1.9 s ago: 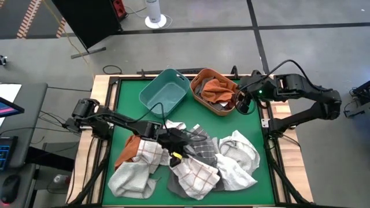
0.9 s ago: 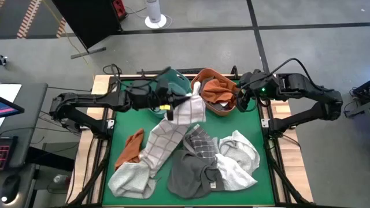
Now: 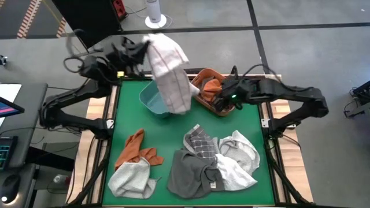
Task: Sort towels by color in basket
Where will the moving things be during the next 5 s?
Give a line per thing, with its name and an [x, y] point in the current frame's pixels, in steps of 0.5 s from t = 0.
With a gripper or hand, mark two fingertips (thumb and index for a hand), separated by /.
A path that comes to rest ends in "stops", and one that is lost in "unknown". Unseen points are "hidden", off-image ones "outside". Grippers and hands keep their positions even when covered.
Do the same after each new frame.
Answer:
white plaid towel: [169, 74] [164, 69] [158, 63] [148, 56] [146, 53] [160, 63] [162, 79] [164, 92] stops
hand on the left: outside outside outside [132, 198]/[103, 196] [124, 191]/[89, 188] outside outside outside outside outside outside
robot's left gripper: [147, 38]/[147, 38] [137, 31]/[137, 31] [148, 22]/[148, 22] [121, 5]/[121, 5] [119, 2]/[119, 2] [163, 29]/[164, 29] [165, 56]/[165, 56] [167, 83]/[167, 83] [172, 87]/[172, 87] [161, 74]/[161, 74] [161, 81]/[164, 85]
robot's right gripper: [215, 96]/[220, 92] [209, 105]/[214, 100] [210, 101]/[215, 97] [211, 110]/[216, 105] [211, 108]/[216, 104] [211, 104]/[216, 100] [210, 106]/[215, 101] [208, 101]/[213, 97] [207, 108]/[212, 103] stops

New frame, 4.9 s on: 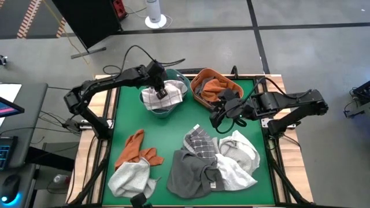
orange towel: [136, 153] [136, 153] [136, 153] [136, 153] [136, 153] [136, 153] [136, 153] [136, 153] [136, 153] [141, 150] [160, 122]
light gray waffle towel: [132, 180] [132, 180] [132, 180] [132, 180] [132, 180] [132, 180] [132, 180] [132, 180] [132, 180] [134, 178] [140, 169]
robot's left gripper: [162, 83]/[163, 85] [161, 71]/[166, 77] [157, 96]/[159, 102] [165, 90]/[167, 95] [165, 95]/[168, 99] [163, 80]/[166, 85] [144, 102]/[146, 107] [132, 132]/[136, 137] [134, 138]/[138, 142] [142, 142]/[142, 142] [159, 97]/[159, 97]
robot's right gripper: [207, 108]/[212, 103] [207, 106]/[212, 101] [209, 101]/[214, 96] [208, 105]/[212, 100] [208, 106]/[213, 102] [209, 107]/[214, 103] [200, 118]/[202, 112] [202, 105]/[205, 99] [208, 98]/[211, 91] [213, 93]/[217, 87] [210, 96]/[213, 90]

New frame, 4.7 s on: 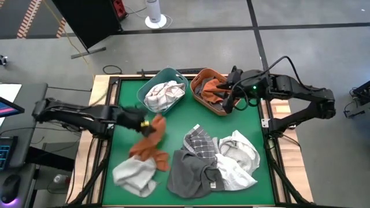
orange towel: [150, 145] [167, 107] [179, 100] [183, 95] [194, 82] [210, 70] [215, 78] [219, 87] [221, 91] stops
light gray waffle towel: [136, 176] [143, 165] stops
robot's left gripper: [157, 128]/[157, 128] [162, 90]/[162, 90] [181, 84]/[181, 84] [191, 87]/[191, 87] [180, 81]/[180, 86] [165, 81]/[166, 88] [163, 82]/[164, 88] [163, 89]/[164, 95] [161, 95]/[163, 102] [160, 96]/[163, 103] [161, 91]/[164, 98]
robot's right gripper: [213, 93]/[217, 87] [199, 101]/[201, 95] [182, 102]/[185, 93] [181, 90]/[182, 87] [189, 78]/[189, 78] [222, 53]/[222, 52] [218, 73]/[218, 72] [218, 87]/[218, 87] [219, 93]/[219, 93] [220, 96]/[222, 95] [228, 90]/[233, 84]

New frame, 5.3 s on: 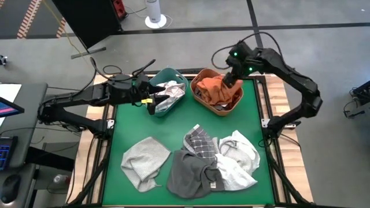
orange towel: [219, 91] [219, 92] [220, 94] [221, 95] [223, 97] stops
robot's left gripper: [166, 89]/[170, 95] [168, 90]/[172, 95] [169, 90]/[172, 95] [169, 92]/[172, 98] [168, 97]/[171, 102] [168, 97]/[171, 103] [168, 97]/[171, 103] [168, 99]/[171, 104] [167, 97]/[170, 102] [181, 109]/[184, 114] [192, 113]/[195, 119]
robot's right gripper: [225, 79]/[232, 74] [217, 98]/[222, 94] [216, 93]/[220, 89] [207, 81]/[211, 77] [210, 100]/[214, 96] [218, 82]/[223, 78] [211, 100]/[215, 100] [210, 89]/[215, 89] [211, 91]/[215, 87] [210, 117]/[212, 111] [220, 124]/[222, 117]

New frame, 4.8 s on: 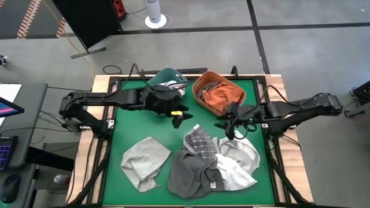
gray checkered towel: [201, 146] [201, 146] [201, 146] [201, 146] [201, 146] [201, 146] [201, 146] [201, 146] [201, 145] [202, 142] [208, 130]
dark gray towel: [193, 176] [193, 176] [193, 176] [193, 176] [193, 176] [193, 176] [193, 176] [193, 176] [193, 176] [193, 174] [190, 161]
robot's left gripper: [189, 110]/[192, 116] [193, 118]/[195, 125] [188, 129]/[189, 138] [193, 136]/[195, 144] [193, 141]/[194, 148] [193, 137]/[193, 137] [190, 135]/[192, 140] [185, 139]/[185, 146] [186, 144]/[186, 144] [192, 133]/[192, 133] [203, 115]/[203, 115]
robot's right gripper: [215, 125]/[216, 119] [225, 133]/[226, 126] [233, 146]/[233, 139] [228, 141]/[228, 134] [227, 140]/[228, 133] [228, 138]/[230, 131] [228, 137]/[230, 130] [227, 137]/[228, 131] stops

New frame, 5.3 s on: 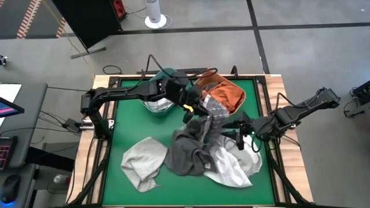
gray checkered towel: [212, 122] [214, 124] [214, 124] [210, 124] [208, 124] [211, 122] [220, 106] [225, 85] [223, 61] [223, 70] [223, 88]
dark gray towel: [189, 153] [189, 154] [188, 155] [188, 155] [188, 155] [189, 153] [193, 148] [195, 145] stops
robot's left gripper: [209, 114]/[209, 114] [211, 115]/[211, 115] [211, 114]/[211, 114] [213, 112]/[213, 112] [213, 111]/[213, 111] [205, 98]/[206, 103] [194, 90]/[195, 95] [193, 100]/[193, 106] [179, 93]/[178, 100] [182, 90]/[183, 97] [194, 99]/[196, 106]
robot's right gripper: [221, 134]/[222, 127] [223, 120]/[225, 112] [222, 118]/[225, 107] [206, 125]/[209, 111] [202, 119]/[203, 114] [211, 117]/[211, 116] [224, 93]/[224, 93] [243, 73]/[243, 72] [236, 34]/[237, 34] [229, 67]/[230, 66] [233, 96]/[233, 95]

